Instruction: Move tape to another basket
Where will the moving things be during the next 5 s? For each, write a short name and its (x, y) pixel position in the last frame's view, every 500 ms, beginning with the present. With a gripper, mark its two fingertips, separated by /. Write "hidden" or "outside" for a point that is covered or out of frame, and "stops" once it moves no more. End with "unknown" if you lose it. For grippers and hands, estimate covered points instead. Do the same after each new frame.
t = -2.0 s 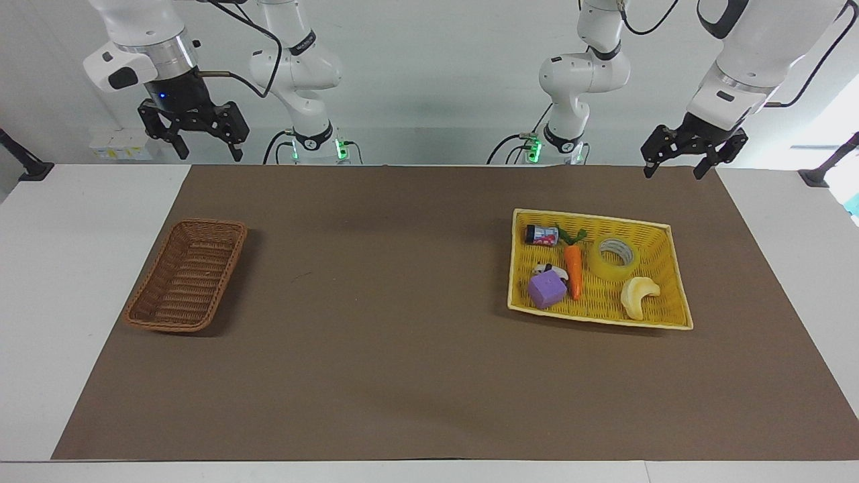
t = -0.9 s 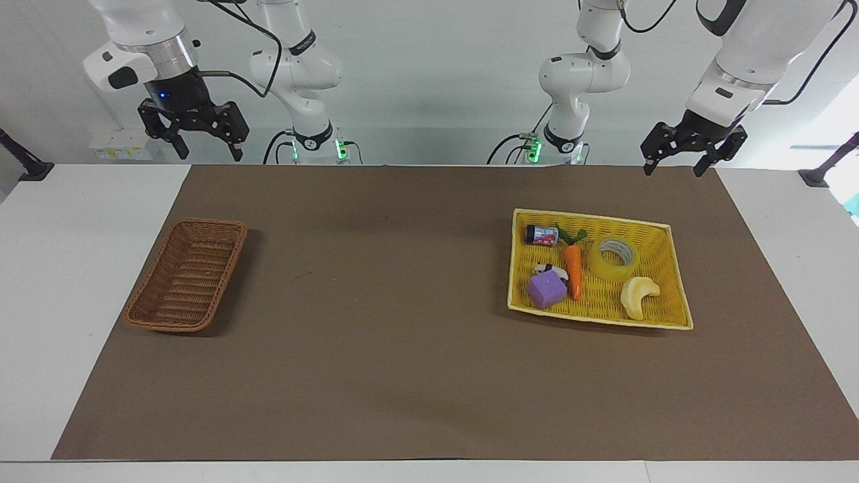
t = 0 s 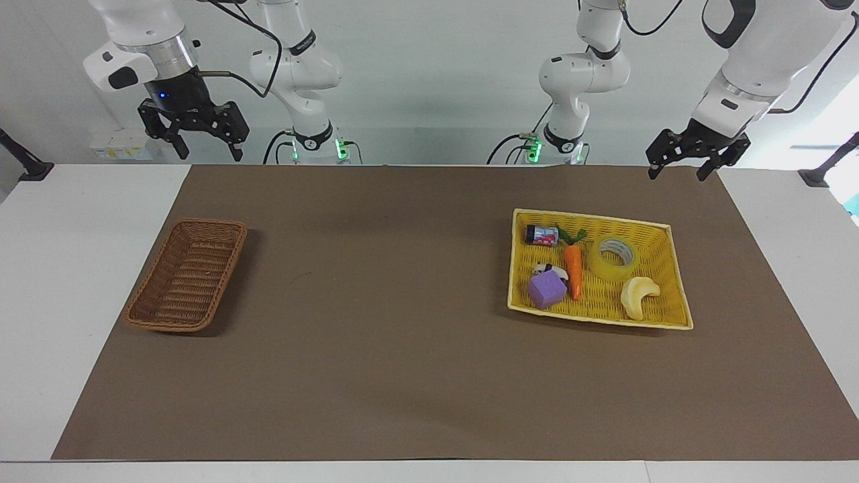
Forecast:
yellow tape roll: (613, 258) (613, 258) (613, 258) (612, 258) (611, 255) (631, 245) (651, 210) (657, 166) (618, 181) (567, 193) (506, 197)
robot's left gripper: (654, 176)/(700, 177) (651, 207)/(693, 208) (635, 236)/(672, 235) (619, 258)/(640, 258) (623, 263)/(631, 263) (644, 253)/(652, 253) (666, 214)/(676, 214) (675, 172)/(685, 172) (636, 188)/(646, 189) (581, 209)/(590, 211) (518, 210)/(527, 214)
robot's right gripper: (187, 155)/(237, 157) (188, 156)/(238, 158) (188, 155)/(238, 157) (189, 155)/(238, 157) (189, 155)/(238, 157) (188, 151)/(238, 153) (216, 168)/(265, 164) (286, 190)/(331, 180) (364, 185)/(403, 173) (412, 193)/(447, 179) (451, 200)/(485, 186)

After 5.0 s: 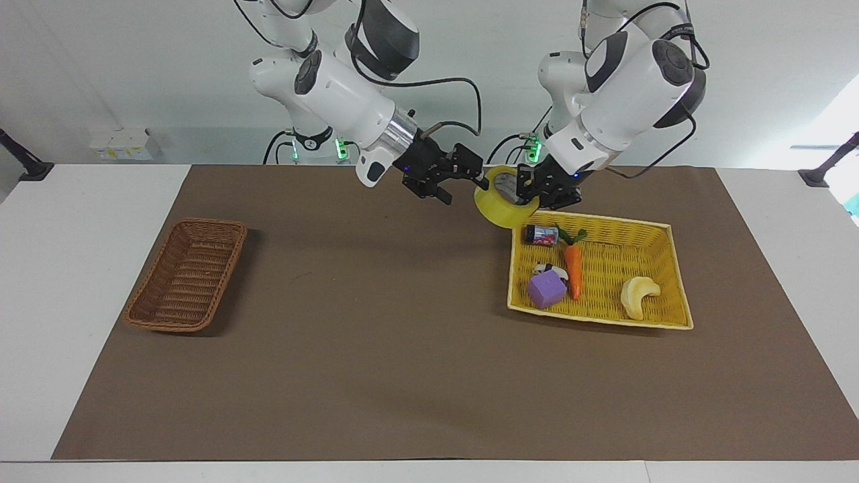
yellow tape roll: (506, 197) (482, 195) (472, 196) (447, 204) (388, 207) (272, 209) (211, 220) (178, 261) (166, 274) (187, 280) (193, 275)
robot's left gripper: (518, 210)/(527, 214) (495, 206)/(503, 210) (485, 208)/(493, 212) (486, 198)/(519, 214) (539, 209)/(577, 220) (612, 216)/(655, 217) (648, 184)/(694, 184) (649, 182)/(696, 183) (655, 179)/(703, 180) stops
robot's right gripper: (451, 200)/(485, 186) (451, 205)/(483, 189) (463, 200)/(477, 193) (464, 201)/(464, 201) (409, 198)/(409, 198) (289, 201)/(289, 201) (231, 213)/(231, 213) (192, 256)/(192, 256) (180, 270)/(180, 270) (184, 278)/(201, 273) (175, 273)/(215, 263)

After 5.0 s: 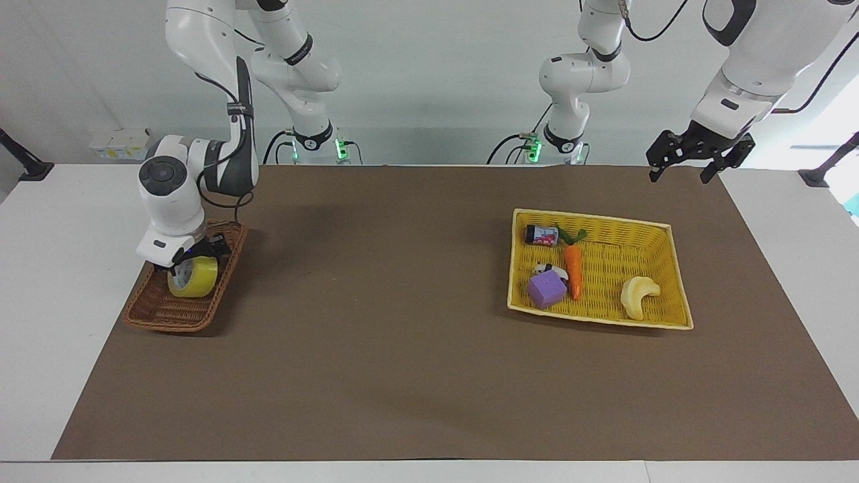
robot's right gripper: (175, 273)/(215, 263) (180, 247)/(224, 241) (239, 223)/(281, 224) (257, 191)/(302, 197) (214, 147)/(262, 155) (204, 152)/(252, 158) (200, 156)/(251, 160) (197, 155)/(246, 159) (185, 156)/(232, 159) stops

